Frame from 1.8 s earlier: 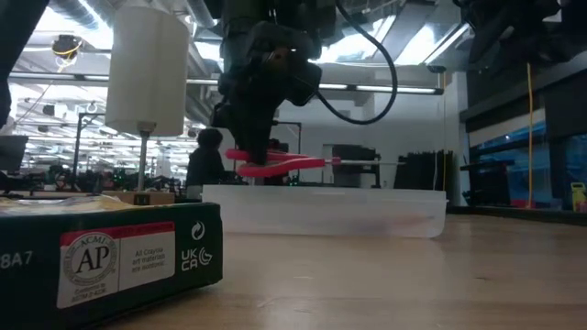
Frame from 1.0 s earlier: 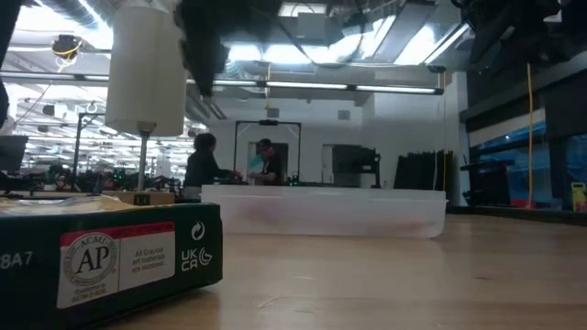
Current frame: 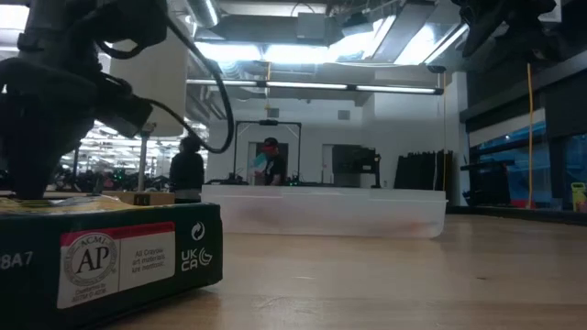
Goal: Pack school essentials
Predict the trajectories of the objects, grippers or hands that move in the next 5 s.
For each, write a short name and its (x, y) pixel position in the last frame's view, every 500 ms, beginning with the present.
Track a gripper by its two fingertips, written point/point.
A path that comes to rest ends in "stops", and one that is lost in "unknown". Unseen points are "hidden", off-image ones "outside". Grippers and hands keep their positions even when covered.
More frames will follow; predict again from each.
green and yellow crayon box: (96, 258) (104, 264) (115, 270) (131, 275) (138, 277) stops
robot's left gripper: (34, 209)/(33, 209) (83, 232)/(84, 231) (140, 246)/(144, 243) (235, 222)/(244, 216) (203, 67)/(206, 56) (125, 62)/(125, 55) (105, 71)/(101, 64) (119, 21)/(115, 10) outside stops
robot's right gripper: (467, 54)/(482, 71) (467, 53)/(481, 70) (471, 51)/(484, 69) (475, 48)/(487, 67) (478, 36)/(486, 58) outside/(446, 13) outside (187, 95)/(229, 124) (198, 225)/(238, 239) (488, 251)/(518, 243) outside

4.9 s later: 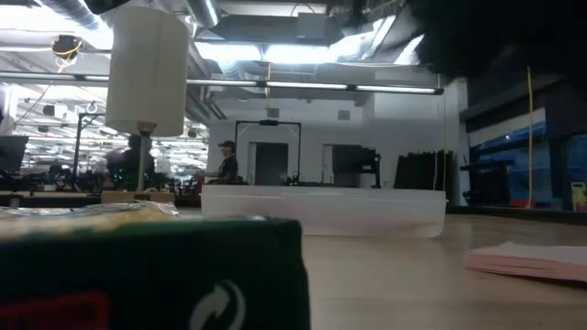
robot's left gripper: outside outside (161, 1)/outside outside outside outside (496, 10)/outside (502, 79)/(536, 46) (460, 196)/(488, 187) (427, 230)/(449, 229) (441, 244)/(465, 246)

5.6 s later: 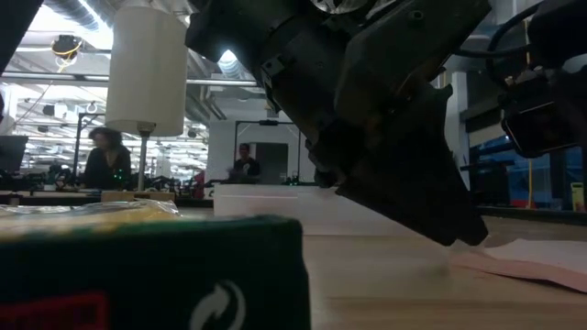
pink sticky note pad: (536, 262) (531, 264) (529, 268) (535, 271) (542, 270) (548, 269) (558, 274) (490, 243) (404, 203) (317, 162) (312, 199)
robot's left gripper: (450, 241)/(474, 241) (449, 241)/(473, 242) (497, 197)/(532, 188) (426, 177)/(450, 167) (428, 237)/(453, 238) (485, 276)/(508, 279) (494, 267)/(518, 268) (382, 151)/(391, 142) (261, 7)/outside (234, 2)/outside (225, 5)/outside
robot's right gripper: outside outside outside outside outside outside outside outside (413, 109)/(414, 112) (354, 123)/(362, 139) (328, 71)/(334, 95)

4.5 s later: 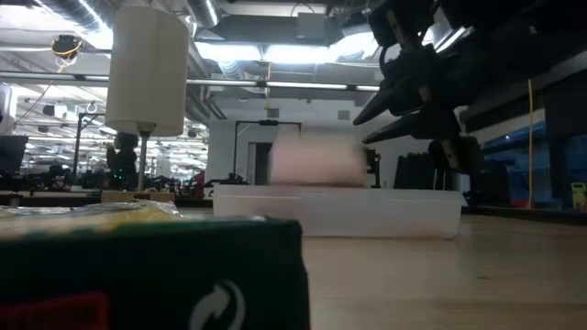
green and yellow crayon box: (138, 277) (138, 277) (138, 277) (138, 277) (138, 277) (138, 277) (141, 277) (249, 269) (429, 250) (454, 243) (454, 243)
pink sticky note pad: (317, 162) (312, 199) (312, 199) (311, 200) (310, 202) (309, 205) stops
robot's left gripper: (234, 2)/outside (225, 5)/outside (220, 2)/outside (214, 8)/(214, 0) (211, 9)/(211, 3) (198, 3)/outside outside outside (465, 177)/(465, 177) (286, 140)/(286, 140) (246, 159)/(246, 159)
robot's right gripper: (354, 123)/(362, 139) (328, 71)/(334, 95) (328, 63)/(331, 88) (304, 165)/(310, 178) (294, 170)/(304, 178) (295, 92)/(303, 113) (515, 113)/(502, 134) (533, 15)/(526, 37) outside outside (494, 72)/(502, 108)

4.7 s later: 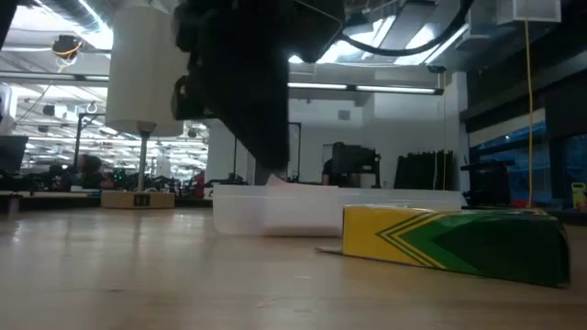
green and yellow crayon box: (454, 243) (454, 243) (454, 243) (500, 247) (511, 253) (518, 256) stops
robot's left gripper: (276, 167)/(276, 167) (205, 157)/(206, 157) outside outside outside outside (182, 0)/(182, 0) stops
robot's right gripper: outside (454, 138)/(465, 161) (422, 162)/(430, 175) (510, 239)/(488, 236) (580, 138)/(522, 148) outside outside outside outside/(567, 167) outside/(549, 62) outside/(527, 172)

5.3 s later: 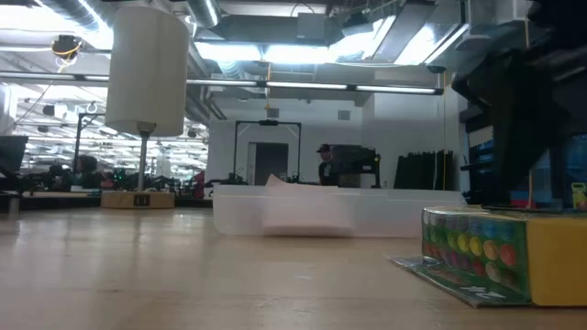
green and yellow crayon box: (518, 256) (518, 256) (516, 255) (507, 247) (497, 240) (480, 240) (459, 225) (476, 211) (493, 198) (511, 218) (529, 260)
robot's left gripper: outside outside (184, 1)/(184, 0) (185, 0)/outside outside outside outside outside outside outside outside
robot's right gripper: outside/(502, 187) outside/(509, 190) outside/(550, 234) outside/(494, 207) (564, 263)/(468, 220) (542, 292)/(454, 239) (516, 252)/(452, 220) (582, 209)/(499, 202) outside/(556, 176) outside/(582, 82) outside

